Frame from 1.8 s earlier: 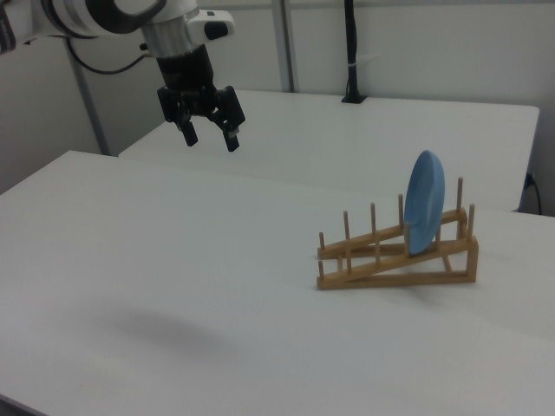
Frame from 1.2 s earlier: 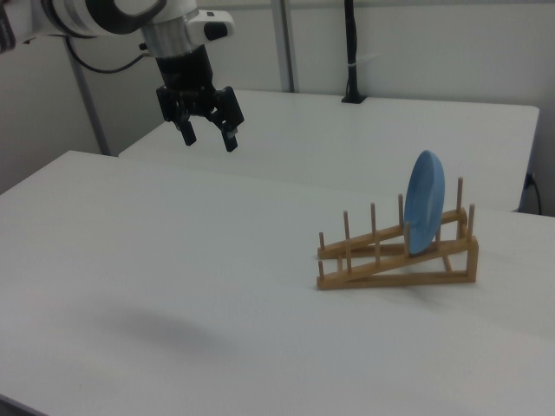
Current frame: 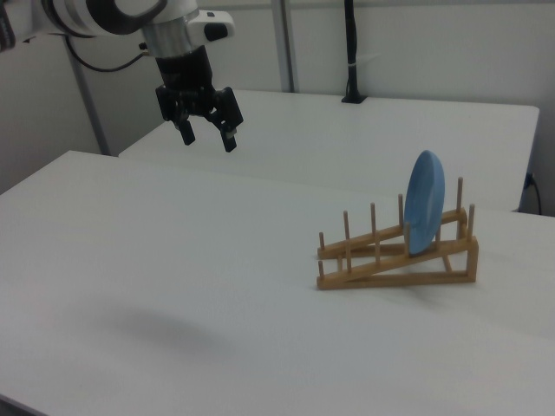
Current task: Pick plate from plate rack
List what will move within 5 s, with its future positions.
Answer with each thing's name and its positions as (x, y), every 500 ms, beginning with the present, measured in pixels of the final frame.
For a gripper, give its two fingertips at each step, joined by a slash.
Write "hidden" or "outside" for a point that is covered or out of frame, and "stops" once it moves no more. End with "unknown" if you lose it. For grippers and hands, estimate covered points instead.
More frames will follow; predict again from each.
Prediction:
gripper: (232, 150)/(194, 144) (232, 150)/(194, 144) (232, 150)/(194, 144) (233, 150)/(196, 144) (239, 152)/(201, 145) (255, 157)/(215, 151) (311, 143)/(271, 141) (382, 162)/(342, 159) (421, 177)/(384, 170) (442, 187)/(407, 175) (443, 200)/(417, 190)

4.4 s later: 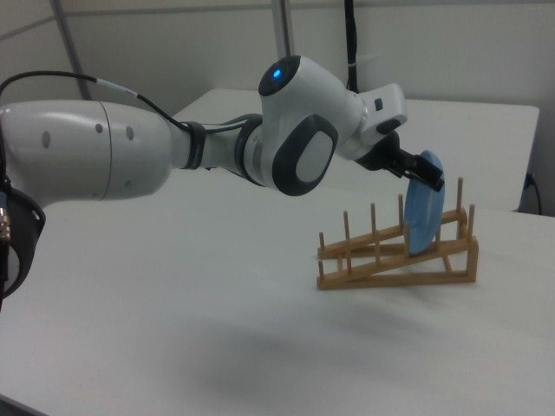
blue plate: (424, 203) (424, 203) (424, 201) (423, 189) (411, 172) (393, 153) (361, 143) (258, 182) (217, 228) (198, 277) (203, 290)
gripper: (440, 186)/(404, 174) (444, 197)/(416, 187) (445, 197)/(427, 190) (443, 197)/(440, 196) (446, 193)/(443, 192) (443, 165)/(440, 163) (379, 157)/(376, 156) (283, 191)/(281, 189) (227, 244)/(225, 242) (234, 279)/(231, 278) (244, 297)/(242, 296)

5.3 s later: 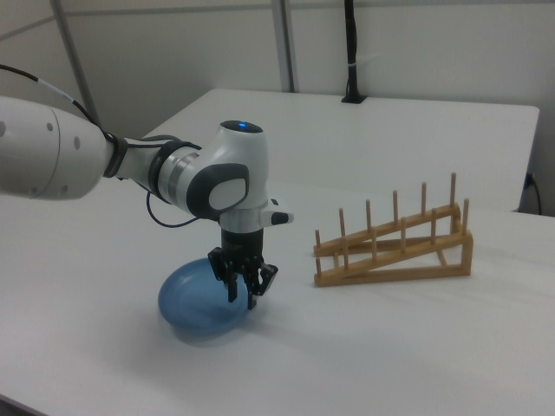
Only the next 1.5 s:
gripper: (252, 307)/(237, 302) (268, 291)/(230, 278) (236, 215)/(206, 196) (184, 171)/(154, 151)

